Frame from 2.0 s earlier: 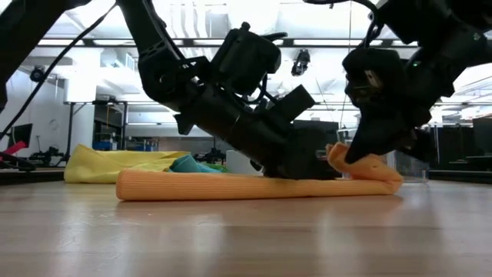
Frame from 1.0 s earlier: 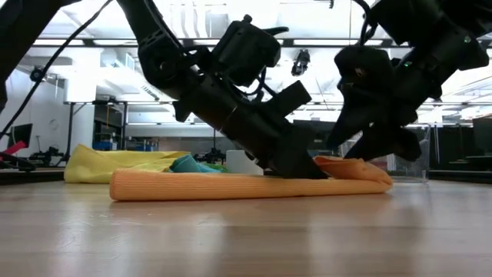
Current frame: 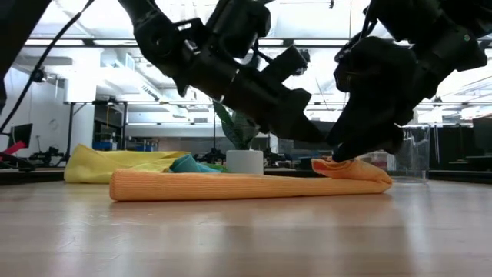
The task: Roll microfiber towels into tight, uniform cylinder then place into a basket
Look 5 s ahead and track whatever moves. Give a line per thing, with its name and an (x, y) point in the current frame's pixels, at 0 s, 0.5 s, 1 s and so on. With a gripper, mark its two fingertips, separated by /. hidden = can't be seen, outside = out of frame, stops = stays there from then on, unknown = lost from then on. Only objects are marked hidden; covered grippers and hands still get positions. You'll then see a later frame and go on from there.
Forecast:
orange microfiber towel: (252, 184) (252, 184) (252, 184) (248, 185) (243, 184) (244, 185) (243, 186) (238, 187) (236, 187) stops
robot's left gripper: (324, 138)/(324, 138) (335, 141)/(335, 141) (350, 153)/(350, 153) (343, 175)/(343, 175) (334, 180)/(334, 180) (339, 175)/(339, 175) (339, 174)/(339, 174) (334, 164)/(334, 164) (333, 133)/(333, 133) (332, 163)/(332, 163) (333, 180)/(333, 180)
robot's right gripper: (329, 145)/(334, 159) (336, 147)/(334, 158) (337, 147)/(334, 158) (337, 145)/(333, 156) (352, 121)/(357, 128) (354, 135)/(358, 145) (340, 180)/(340, 180) (341, 192)/(341, 192) (341, 190)/(341, 190) (339, 185)/(339, 185) (338, 183)/(338, 183)

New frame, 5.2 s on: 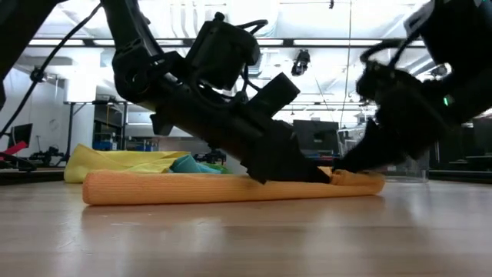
orange microfiber towel: (234, 188) (235, 187) (236, 187) (236, 187) (237, 186) (260, 186) (291, 186) (320, 183) (312, 184) stops
robot's left gripper: (330, 184)/(330, 184) (330, 194)/(330, 194) (329, 196)/(329, 196) (328, 199)/(328, 199) (327, 201)/(327, 201) (328, 200)/(328, 200) (331, 165)/(331, 165) (353, 181)/(353, 181) (375, 160)/(375, 160) (362, 168)/(362, 168) (364, 174)/(364, 174)
robot's right gripper: (331, 168)/(331, 168) (364, 134)/(365, 137) (357, 157)/(369, 170) (337, 164)/(349, 187) (343, 168)/(352, 185) (351, 181)/(352, 183) (399, 181)/(400, 181) (401, 169)/(401, 169) (394, 173)/(394, 173) (389, 166)/(390, 166) (389, 166)/(389, 166)

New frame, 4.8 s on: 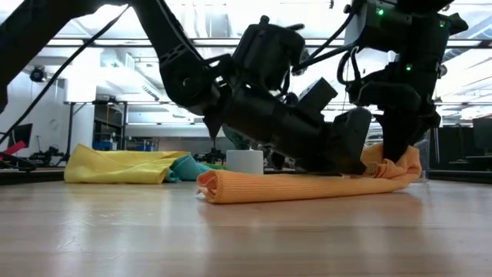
orange microfiber towel: (311, 184) (310, 183) (305, 183) (305, 183) (306, 184) (301, 184) (298, 183) stops
robot's left gripper: (365, 171)/(365, 171) (362, 175)/(362, 175) (361, 173)/(361, 173) (365, 177)/(365, 177) (372, 188)/(372, 188) (369, 194)/(369, 194) (364, 188)/(364, 188) (366, 173)/(366, 173) (357, 182)/(357, 182) (341, 182)/(341, 182) (343, 193)/(343, 193)
robot's right gripper: (389, 166)/(390, 166) (387, 166)/(387, 166) (384, 165)/(384, 165) (378, 160)/(379, 160) (376, 156)/(376, 156) (366, 155)/(367, 155) (366, 155)/(366, 155) (367, 155)/(367, 155) (367, 156)/(368, 156) (367, 155)/(367, 155) (362, 153)/(362, 153)

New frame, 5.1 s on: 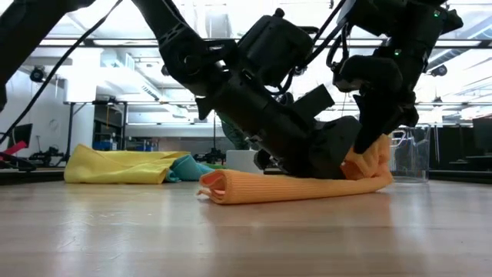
orange microfiber towel: (298, 182) (300, 181) (301, 181) (301, 182) (303, 181) (309, 180) (319, 180) (316, 180) (310, 181) (304, 183) (298, 184)
robot's left gripper: (343, 193)/(343, 193) (346, 194)/(346, 194) (349, 192)/(349, 192) (351, 187)/(351, 187) (349, 177)/(349, 177) (325, 148)/(325, 148) (313, 141)/(313, 141) (304, 135)/(304, 135) (241, 81)/(241, 81) (233, 79)/(233, 79) (237, 83)/(237, 83)
robot's right gripper: (359, 152)/(359, 152) (371, 145)/(371, 144) (369, 160)/(369, 159) (366, 159)/(366, 159) (371, 160)/(371, 159) (374, 158)/(375, 158) (379, 159)/(379, 159) (369, 157)/(369, 156) (363, 166)/(364, 160) (350, 178)/(352, 171) (339, 175)/(341, 169)

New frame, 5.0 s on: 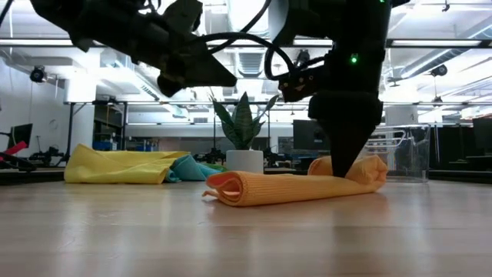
orange microfiber towel: (298, 184) (300, 182) (303, 181) (306, 183) (306, 183) (306, 183) (305, 185) (306, 185) (306, 185) (304, 185) (287, 186)
robot's left gripper: (237, 83)/(237, 83) (243, 89)/(243, 89) (246, 87)/(246, 87) (264, 105)/(264, 105) (319, 114)/(319, 114) (279, 85)/(279, 85) (280, 86)/(280, 86) (322, 113)/(322, 113) (365, 149)/(365, 149) (361, 185)/(361, 185) (337, 237)/(337, 237)
robot's right gripper: (339, 175)/(341, 169) (322, 150)/(324, 147) (361, 126)/(364, 121) (379, 132)/(383, 130) (377, 143)/(385, 143) (374, 148)/(374, 148) (372, 174)/(372, 174) (375, 177)/(375, 177) (376, 180)/(377, 180) (375, 176)/(375, 176) (377, 128)/(380, 128)

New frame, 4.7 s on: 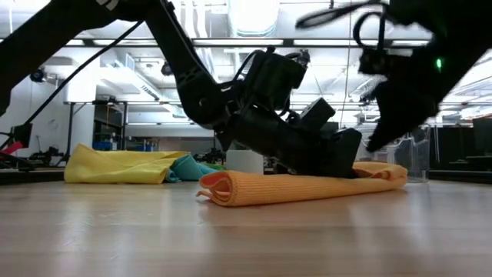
orange microfiber towel: (303, 185) (277, 186) (266, 186) (265, 186) (264, 186) (293, 185) (323, 183) (330, 183) stops
robot's left gripper: (357, 195)/(357, 195) (325, 253)/(325, 253) (323, 255)/(323, 255) (323, 250)/(323, 250) (323, 249)/(323, 249) (328, 167)/(328, 167) (357, 177)/(357, 177) (355, 194)/(355, 194) (355, 195)/(355, 195) (354, 183)/(354, 183) (374, 145)/(374, 145)
robot's right gripper: (369, 148)/(369, 148) (390, 138)/(396, 141) (389, 159)/(403, 174) (379, 166)/(394, 189) (375, 171)/(384, 185) (405, 179)/(405, 179) (417, 164)/(418, 164) (429, 159)/(429, 159) (413, 163)/(413, 163) (419, 156)/(420, 155) (413, 155)/(413, 154)

